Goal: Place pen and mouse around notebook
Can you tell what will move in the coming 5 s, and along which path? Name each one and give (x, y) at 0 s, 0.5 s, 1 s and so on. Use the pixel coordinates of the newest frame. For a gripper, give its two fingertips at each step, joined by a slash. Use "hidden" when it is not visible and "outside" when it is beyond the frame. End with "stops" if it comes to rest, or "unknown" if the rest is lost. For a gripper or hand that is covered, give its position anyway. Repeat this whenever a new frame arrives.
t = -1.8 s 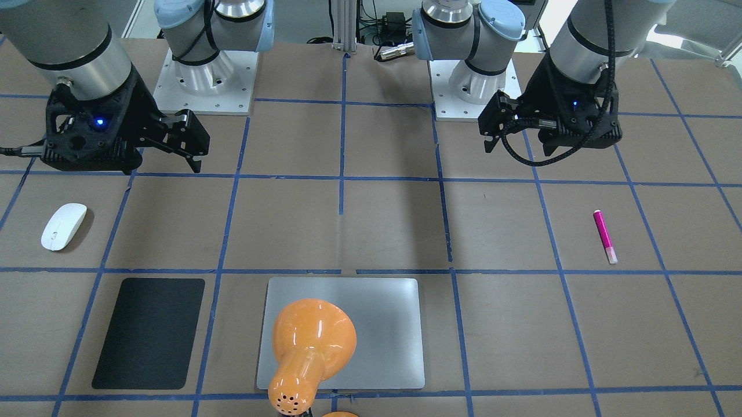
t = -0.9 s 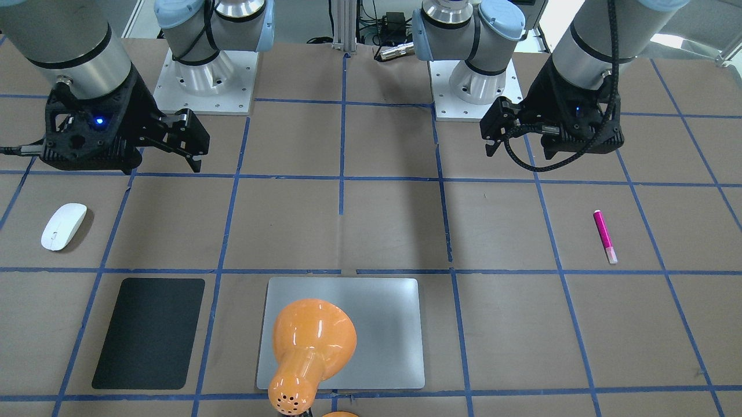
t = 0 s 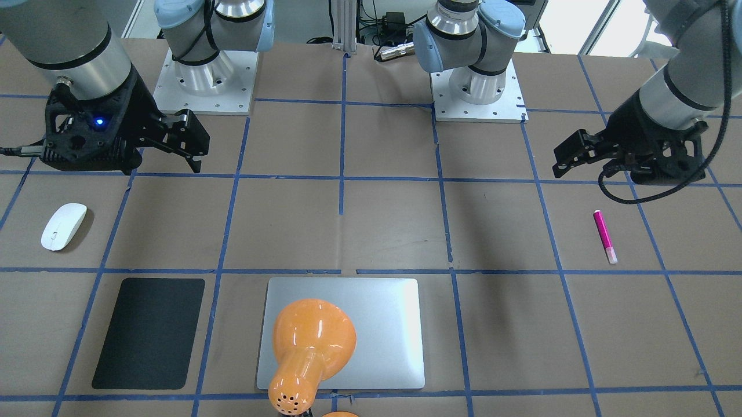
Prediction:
white computer mouse: (64, 226) (64, 226) (64, 226) (64, 226) (64, 226) (64, 226) (64, 226) (64, 226) (64, 226) (67, 239) (77, 274)
pink pen: (605, 236) (605, 236) (605, 236) (605, 236) (605, 236) (605, 239) (605, 244) (604, 250) (537, 257) (478, 257) (437, 249)
robot's left gripper: (602, 174)/(556, 174) (644, 201)/(602, 202) (641, 221)/(601, 218) (627, 227)/(590, 224) (620, 233)/(589, 230) (608, 235)/(592, 233) (605, 234)/(599, 234) (603, 247)/(597, 248) (536, 256)/(530, 260) (473, 255)/(468, 260) (428, 249)/(424, 254)
robot's right gripper: (197, 169)/(135, 170) (196, 169)/(134, 171) (170, 177)/(107, 181) (103, 192)/(41, 198) (64, 203)/(8, 209) (54, 216)/(3, 221) (59, 229)/(13, 229) (79, 231)/(39, 223) (83, 230)/(43, 222) (78, 231)/(52, 226) (57, 238)/(27, 234)

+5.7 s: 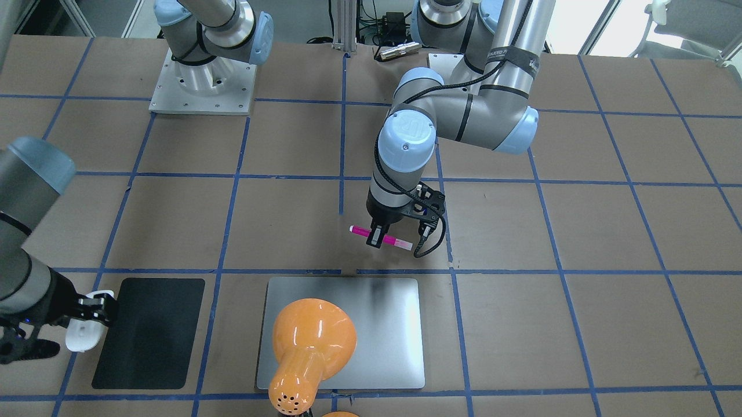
white computer mouse: (89, 321) (129, 335) (147, 335) (154, 327) stops
pink pen: (381, 237) (362, 238) (352, 240) stops
robot's left gripper: (379, 235)/(377, 241) (357, 235)/(355, 241) (349, 237)/(347, 243) (347, 237)/(345, 243) (346, 237)/(345, 243) (347, 235)/(344, 245) (368, 230)/(347, 257) (425, 239)/(388, 257) (496, 217)/(448, 223) (525, 173)/(475, 176) (523, 150)/(474, 153)
robot's right gripper: (107, 317)/(73, 319) (154, 345)/(122, 349) (169, 332)/(139, 335) (174, 327)/(144, 327) (177, 332)/(130, 330) (194, 313)/(139, 315) (209, 200)/(147, 205) (214, 169)/(152, 174) (211, 172)/(149, 177) stops

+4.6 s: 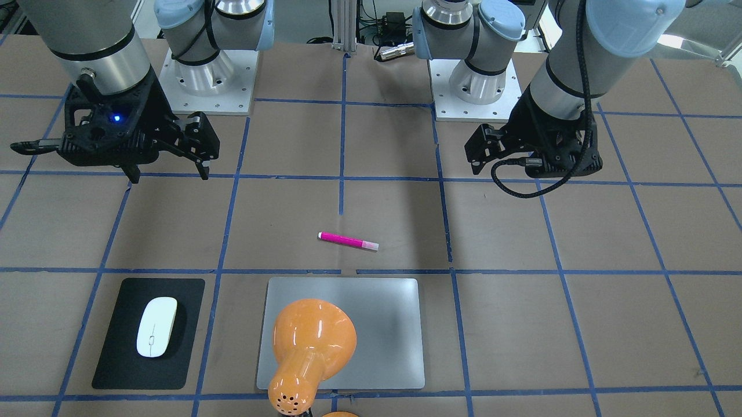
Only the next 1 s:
robot's left gripper: (526, 168)/(476, 170) (522, 148)/(473, 150) (518, 146)/(470, 148)

